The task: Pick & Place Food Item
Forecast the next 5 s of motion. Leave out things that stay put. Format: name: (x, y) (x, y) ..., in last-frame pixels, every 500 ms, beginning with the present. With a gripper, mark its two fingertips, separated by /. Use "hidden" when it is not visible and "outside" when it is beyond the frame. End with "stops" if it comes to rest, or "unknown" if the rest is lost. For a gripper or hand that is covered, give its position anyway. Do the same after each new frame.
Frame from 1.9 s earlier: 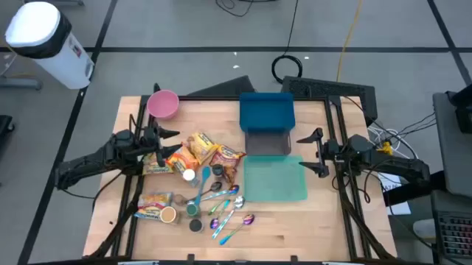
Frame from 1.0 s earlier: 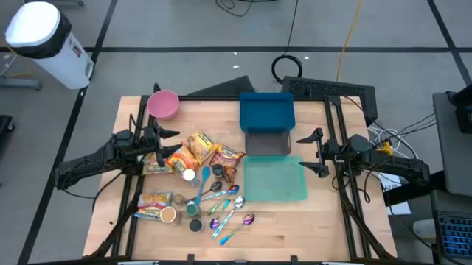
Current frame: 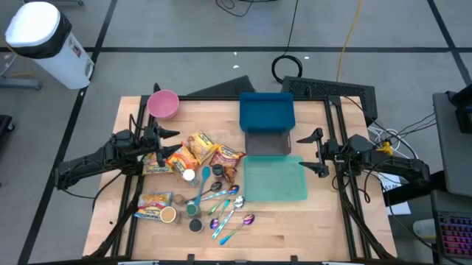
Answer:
robot's left gripper: (181, 133)/(183, 145) (181, 133)/(183, 145) (181, 133)/(183, 145) (181, 133)/(183, 145) (181, 133)/(183, 145) (179, 130)/(183, 142) (173, 120)/(176, 132) (179, 127)/(181, 136) (189, 138)/(194, 147) (195, 138)/(200, 148) (199, 141)/(200, 144)

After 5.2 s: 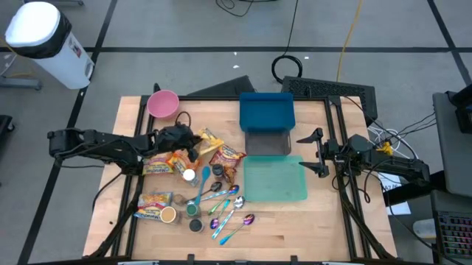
yellow snack bag: (206, 142) (214, 131) (217, 126) (216, 121) (215, 120) (216, 120) (217, 122) (218, 123) (217, 123) (216, 122) (244, 114)
robot's left gripper: (203, 138)/(203, 138) (208, 128)/(208, 128) (211, 124)/(211, 124) (210, 120)/(210, 120) (210, 120)/(210, 120) (210, 120)/(210, 120) (212, 122)/(212, 123) (212, 123)/(212, 123) (212, 122)/(212, 123) (210, 119)/(211, 121) (203, 108)/(210, 119)
robot's right gripper: (297, 164)/(294, 145) (297, 164)/(294, 145) (297, 164)/(294, 145) (304, 157)/(301, 138) (312, 144)/(310, 125) (286, 128)/(293, 114) (249, 123)/(255, 108) (229, 128)/(233, 115) (226, 130)/(229, 121) (227, 125)/(228, 125) (248, 108)/(248, 108)

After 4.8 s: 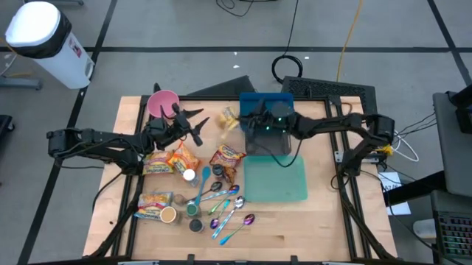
yellow snack bag: (229, 121) (266, 102) (285, 108) stops
dark red snack bag: (226, 158) (226, 158) (226, 158) (226, 158) (226, 158) (226, 158) (227, 158) (228, 158) (224, 140) (227, 137) (232, 138)
robot's left gripper: (204, 110)/(210, 118) (203, 109)/(211, 120) (203, 109)/(211, 120) (203, 109)/(211, 120) (213, 128)/(216, 138) (221, 144)/(222, 155) (223, 151)/(224, 161) (224, 154)/(224, 156) (218, 135)/(218, 135) (225, 136)/(225, 137) (236, 140)/(235, 140)
robot's right gripper: (235, 116)/(236, 116) (271, 99)/(271, 99) (290, 106)/(291, 106) (283, 110)/(289, 105) (276, 120)/(282, 108) (274, 128)/(279, 114) (274, 128)/(279, 114) (274, 128)/(279, 114) (274, 128)/(279, 114) (265, 129)/(269, 118) (245, 137)/(248, 126)

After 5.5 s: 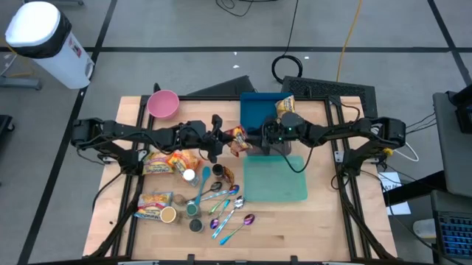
dark red snack bag: (237, 140) (237, 140) (235, 127) (235, 133) (235, 139) (234, 139) (232, 138) (233, 132) (233, 132) (234, 133) (246, 122)
robot's left gripper: (235, 137)/(235, 138) (235, 137)/(235, 138) (231, 120)/(232, 122) (228, 115)/(232, 124) (236, 137)/(236, 147) (235, 138)/(235, 143) (235, 136)/(235, 136) (233, 129)/(233, 129) (233, 129)/(233, 129) (235, 131)/(235, 132) (233, 123)/(236, 132)
robot's right gripper: (245, 139)/(246, 133) (246, 137)/(246, 137) (249, 132)/(249, 132) (251, 130)/(251, 130) (250, 130)/(251, 128) (250, 130)/(251, 128) (250, 131)/(251, 128) (247, 138)/(249, 128) (238, 135)/(241, 125) (240, 131)/(241, 128) (244, 124)/(244, 124)

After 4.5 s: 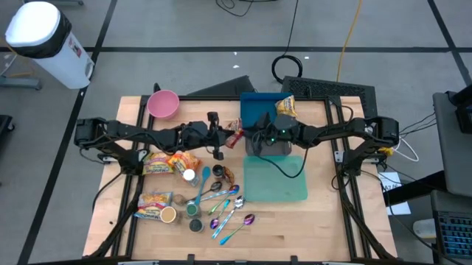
dark red snack bag: (234, 133) (246, 122) (264, 106) (276, 107) stops
orange snack bag: (184, 160) (184, 160) (184, 160) (184, 160) (184, 160) (184, 160) (184, 160) (184, 160) (184, 159) (195, 151) (212, 140)
robot's left gripper: (235, 131)/(235, 132) (233, 123)/(236, 132) (231, 121)/(235, 134) (231, 121)/(235, 134) (230, 122)/(234, 135) (228, 122)/(233, 134) (202, 133)/(207, 144) (179, 147)/(187, 153) (178, 150)/(183, 154) (183, 141)/(184, 142) (216, 120)/(216, 120)
robot's right gripper: (240, 131)/(241, 128) (244, 124)/(244, 124) (269, 95)/(269, 95) (278, 103)/(278, 103) (279, 111)/(279, 111) (279, 107)/(283, 101) (270, 120)/(276, 109) (268, 124)/(273, 112) stops

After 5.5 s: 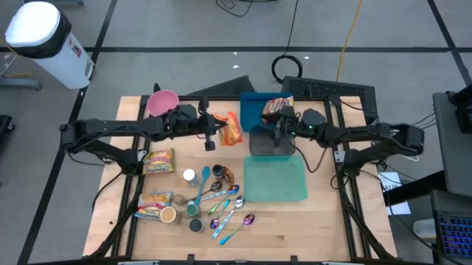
orange snack bag: (229, 129) (231, 128) (230, 128) (230, 128) (248, 116) (260, 105) stops
robot's left gripper: (228, 122)/(228, 123) (232, 124)/(232, 124) (232, 123)/(232, 124) (232, 122)/(232, 124) (224, 108)/(228, 116) (224, 108)/(228, 117) (224, 108)/(228, 117) (224, 109)/(228, 117) (223, 110)/(227, 119) (193, 132)/(197, 139) (164, 159)/(167, 165)
robot's right gripper: (256, 124)/(259, 115) (238, 129)/(241, 121) (238, 128)/(240, 123) (239, 126)/(239, 126) (249, 118)/(249, 118) (266, 99)/(266, 99) (266, 103)/(266, 103) (277, 102)/(277, 102) (273, 99)/(279, 95) (273, 109)/(278, 102) (270, 126)/(272, 117)

